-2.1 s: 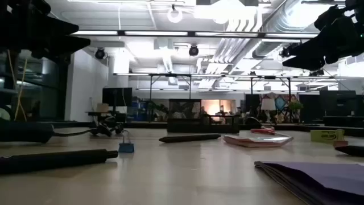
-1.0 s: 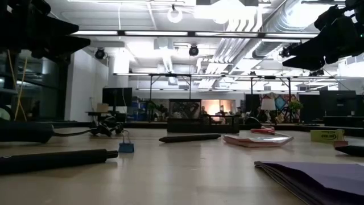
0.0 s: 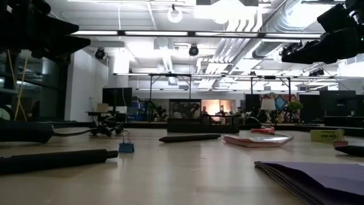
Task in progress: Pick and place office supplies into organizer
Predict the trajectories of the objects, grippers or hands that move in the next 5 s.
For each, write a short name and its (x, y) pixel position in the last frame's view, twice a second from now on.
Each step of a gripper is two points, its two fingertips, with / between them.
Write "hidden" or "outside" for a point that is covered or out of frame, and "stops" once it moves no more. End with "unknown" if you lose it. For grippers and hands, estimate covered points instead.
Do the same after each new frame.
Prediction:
robot's left gripper: (91, 41)/(82, 29) (91, 31)/(82, 18) (91, 30)/(82, 17) (91, 35)/(83, 21) (91, 38)/(83, 25) (91, 39)/(83, 26) (91, 41)/(83, 29) stops
robot's right gripper: (290, 59)/(282, 61) (290, 50)/(281, 59) (284, 29)/(280, 52) (280, 52)/(288, 69) (282, 62)/(290, 81) (289, 72)/(290, 92) (305, 91)/(303, 112) (322, 112)/(317, 127) (329, 133)/(322, 139) (323, 141)/(318, 142) (324, 144)/(320, 144)

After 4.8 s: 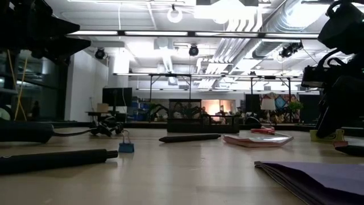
yellow-green staple box: (326, 136) (325, 136) (318, 130) (304, 119) (279, 101) (258, 86) (225, 85) (199, 103) (188, 109) stops
robot's right gripper: (323, 142)/(318, 143) (324, 143)/(321, 144) (323, 142)/(323, 142) (300, 124)/(300, 125) (270, 100)/(270, 100) (251, 85)/(251, 85) (217, 87)/(217, 87) (189, 104)/(189, 104) (184, 112)/(184, 112) stops

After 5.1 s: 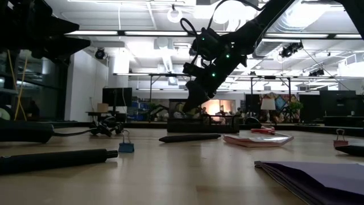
yellow-green staple box: (187, 111) (186, 114) (183, 127) stops
robot's left gripper: (91, 42)/(82, 29) (91, 42)/(82, 29) (91, 47)/(82, 35) (93, 55)/(84, 44) (93, 56)/(86, 45) stops
robot's right gripper: (182, 112)/(184, 111) (179, 111)/(184, 111) (188, 113)/(192, 111) (222, 95)/(226, 91) (275, 100)/(280, 96) (291, 99)/(298, 100) (280, 107)/(290, 109) (273, 115)/(283, 118) (263, 122)/(273, 124) (268, 132)/(277, 132) (268, 134)/(275, 134)

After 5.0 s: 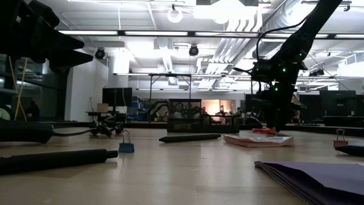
red-handled scissors: (268, 132) (264, 122) (259, 112) (251, 96) (231, 64) (212, 58) (194, 61) (179, 73) (181, 83) (183, 94) (180, 96)
robot's right gripper: (268, 134)/(275, 134) (270, 134)/(271, 134) (264, 124)/(264, 125) (255, 93)/(255, 93) (235, 57)/(235, 57) (218, 50)/(218, 50) (198, 45)/(198, 45) (184, 63)/(184, 63) (185, 72)/(185, 72) (186, 85)/(186, 85) (184, 87)/(185, 87)

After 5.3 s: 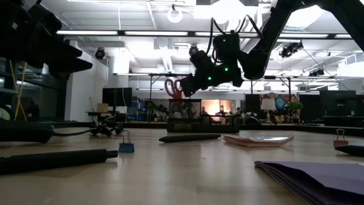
red-handled scissors: (177, 98) (171, 97) stops
robot's left gripper: (93, 66)/(85, 55) (93, 66)/(86, 56) (94, 66)/(87, 56) (94, 66)/(88, 56) (94, 67)/(88, 58) (95, 69)/(89, 60) (95, 71)/(89, 62) (95, 72)/(91, 63) (95, 72)/(94, 64) (96, 68)/(97, 59) (96, 68)/(97, 59)
robot's right gripper: (179, 87)/(181, 86) (176, 74)/(181, 70) (176, 39)/(181, 37) (199, 50)/(199, 51) (216, 68)/(211, 69) (223, 85)/(216, 87) (247, 90)/(242, 92) (279, 55)/(272, 60) (335, 26)/(327, 35) outside outside

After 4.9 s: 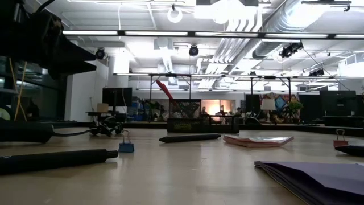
black pen: (357, 151) (357, 151) (357, 151) (355, 152) (353, 151) (351, 148) (349, 145) (340, 110) (317, 71) (283, 48) (249, 36)
robot's right gripper: outside outside outside outside outside outside outside outside outside (307, 23)/(307, 22) (261, 18)/(262, 17)

